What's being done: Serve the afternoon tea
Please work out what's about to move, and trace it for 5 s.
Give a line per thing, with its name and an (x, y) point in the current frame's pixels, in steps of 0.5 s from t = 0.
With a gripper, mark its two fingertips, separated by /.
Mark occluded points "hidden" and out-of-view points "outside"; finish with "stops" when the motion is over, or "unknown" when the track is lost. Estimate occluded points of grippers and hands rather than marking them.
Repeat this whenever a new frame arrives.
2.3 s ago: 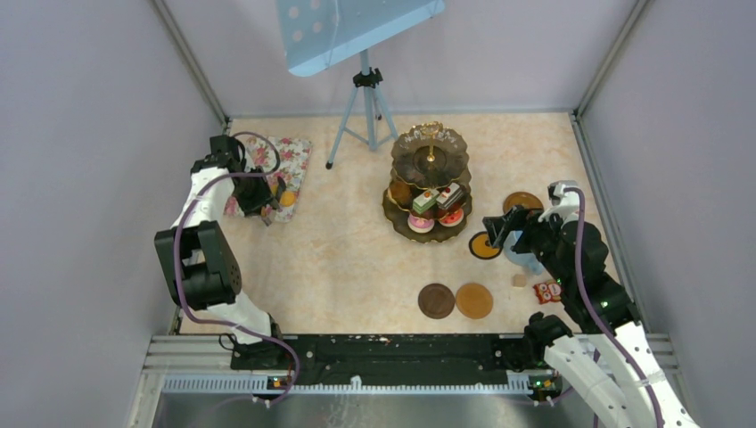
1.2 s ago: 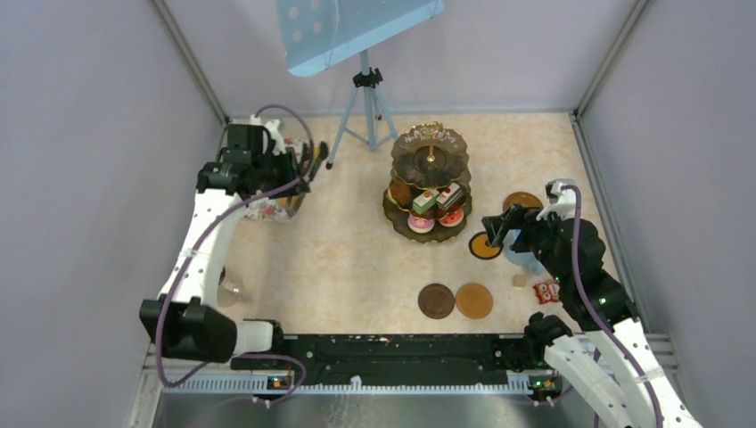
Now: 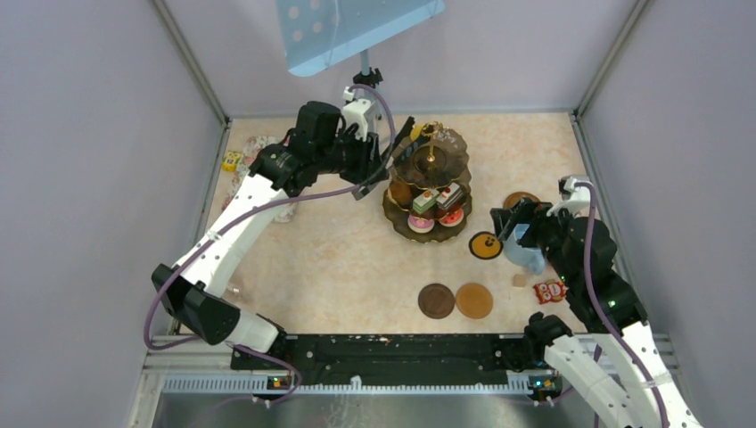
black-tipped metal tongs: (389, 158) (378, 165) (349, 171) (320, 178) (275, 181) hidden hidden (246, 179) (246, 179) (250, 175) (264, 167)
robot's left gripper: (378, 171)/(388, 175) (383, 168)/(394, 172) (372, 161)/(386, 166) (319, 167)/(334, 170) (255, 205)/(269, 202) (246, 194)/(259, 189) (247, 195)/(261, 189) (246, 197)/(259, 191) (249, 198)/(260, 193) (253, 195)/(263, 189) (261, 184)/(272, 180)

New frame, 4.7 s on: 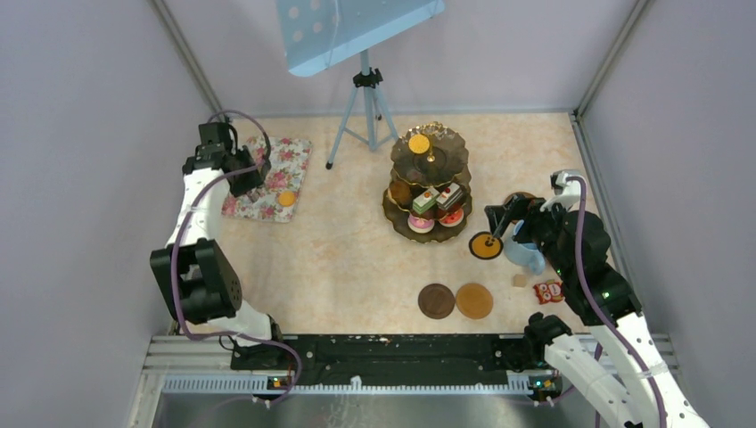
black-tipped metal tongs: (252, 173) (298, 163) (361, 166) (397, 182) (414, 188) (408, 183) (369, 179) (297, 249) (297, 254) (297, 254) (309, 247)
round orange biscuit: hidden hidden (385, 143) (428, 161) (444, 169) stops
robot's left gripper: (252, 190)/(263, 185) (301, 173)/(312, 172) (338, 173)/(349, 177) (380, 193)/(389, 199) (395, 193)/(405, 199) (392, 187)/(406, 197) (335, 185)/(351, 193) (258, 209)/(274, 205) (287, 253)/(318, 241) (275, 273)/(302, 253) (296, 260)/(320, 247)

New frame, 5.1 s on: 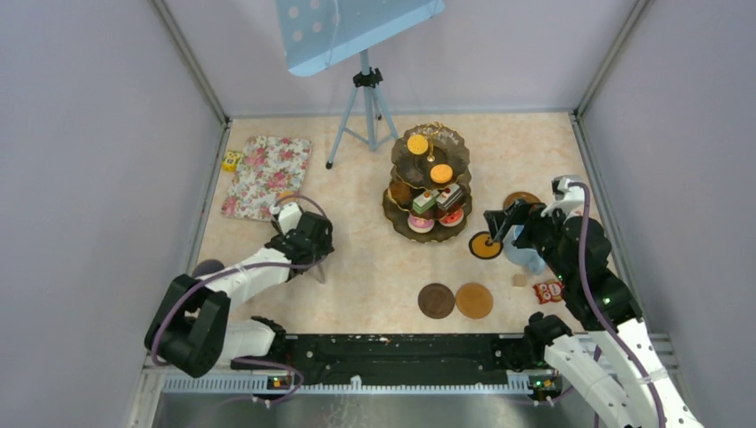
black-tipped metal tongs: (311, 246) (312, 243) (314, 240) (308, 232) (273, 204) (276, 200) (278, 205) (278, 205) (278, 206) (281, 196) (299, 174)
round orange biscuit: (286, 199) hidden hidden hidden (286, 196) (286, 196) (285, 194) (284, 194) (283, 192) (287, 178) (309, 144)
robot's left gripper: (300, 258)/(324, 245) (308, 250)/(328, 237) (310, 251)/(322, 244) (304, 244)/(317, 237) (262, 214)/(278, 208) (271, 212)/(286, 206) (274, 217)/(289, 212) (275, 218)/(289, 214) (277, 219)/(287, 215) (272, 210)/(282, 207) (293, 179)/(304, 178)

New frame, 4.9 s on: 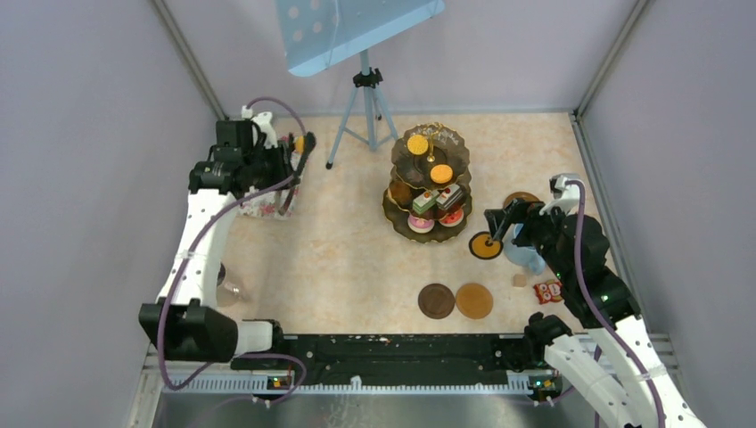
black-tipped metal tongs: (292, 174) (360, 173) (392, 187) (391, 189) (387, 182) (339, 164) (300, 193) hidden (273, 202) stops
round orange biscuit: (300, 144) (383, 138) (419, 160) (418, 167) stops
robot's left gripper: (287, 182)/(298, 180) (347, 182)/(357, 187) (378, 195)/(387, 200) (376, 193)/(388, 200) (373, 189)/(387, 197) (316, 176)/(332, 181) (289, 212)/(305, 211) (273, 203)/(287, 200) (267, 215)/(290, 207) (283, 193)/(313, 185) (389, 286)/(410, 306)
robot's right gripper: (487, 210)/(522, 209) (489, 206)/(524, 205) (494, 205)/(529, 205) (494, 206)/(530, 206) (494, 207)/(530, 207) (494, 206)/(530, 207) (494, 207)/(530, 207) (494, 209)/(529, 208) (491, 215)/(525, 214) (480, 223)/(514, 225) (474, 216)/(505, 220)

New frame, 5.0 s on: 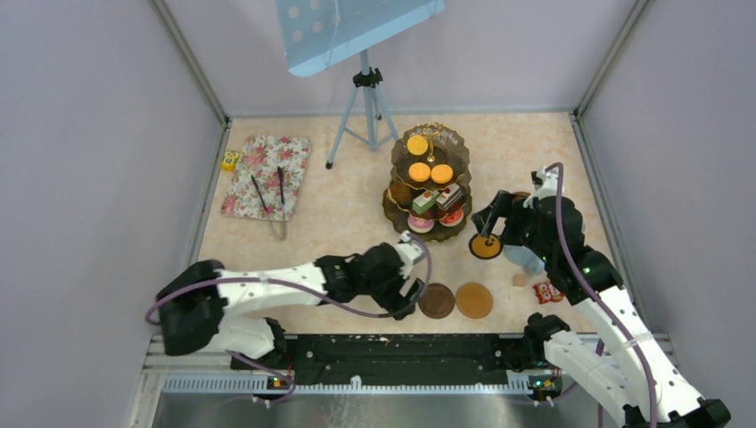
dark brown coaster: (436, 300) (438, 300) (408, 284) (359, 247) stops
robot's left gripper: (392, 288)/(413, 309) (418, 281)/(434, 296) (375, 263)/(392, 269) (327, 237)/(351, 235) (329, 210)/(362, 211) (308, 195)/(344, 193) (211, 246)/(237, 218) (209, 273)/(229, 244) (218, 268)/(225, 257) stops
robot's right gripper: (474, 216)/(505, 220) (478, 217)/(509, 222) (480, 215)/(511, 220) (479, 215)/(510, 219) (485, 206)/(519, 210) (488, 195)/(524, 200) (481, 199)/(516, 201) (482, 204)/(516, 203) stops

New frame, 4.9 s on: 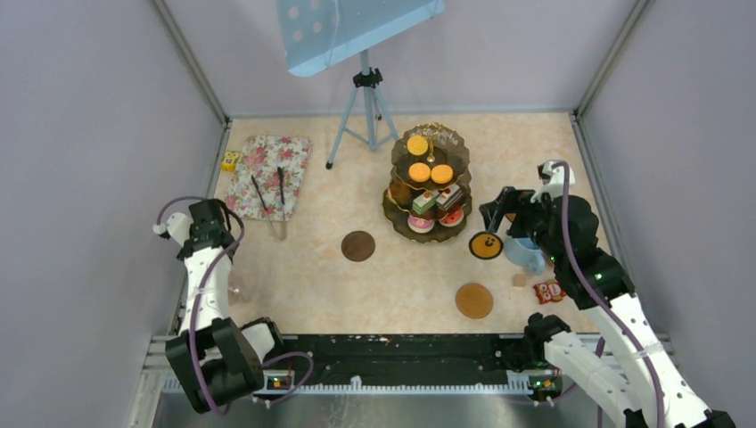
tall mug with dark interior: (219, 284) (229, 277) (285, 243) (327, 224) (347, 231) (356, 234) stops
light brown coaster: (474, 300) (474, 300) (474, 300) (474, 300) (474, 300) (474, 300) (474, 300) (473, 300) (472, 300) (461, 293) (429, 274)
robot's left gripper: (213, 270)/(223, 254) (218, 265)/(219, 263) (275, 184)/(277, 184) (354, 227)/(355, 228) (366, 238)/(368, 239) (367, 240)/(368, 241) (367, 236)/(372, 240) (361, 203)/(381, 223) (337, 184)/(367, 211) (322, 187)/(354, 215) (313, 189)/(346, 215)
robot's right gripper: (482, 206)/(516, 205) (481, 206)/(516, 205) (480, 205)/(514, 205) (483, 204)/(518, 206) (485, 204)/(519, 207) (485, 204)/(518, 207) (485, 208)/(519, 211) (469, 235)/(503, 239) (441, 298)/(473, 297) (426, 278)/(451, 280) (396, 262)/(417, 262)

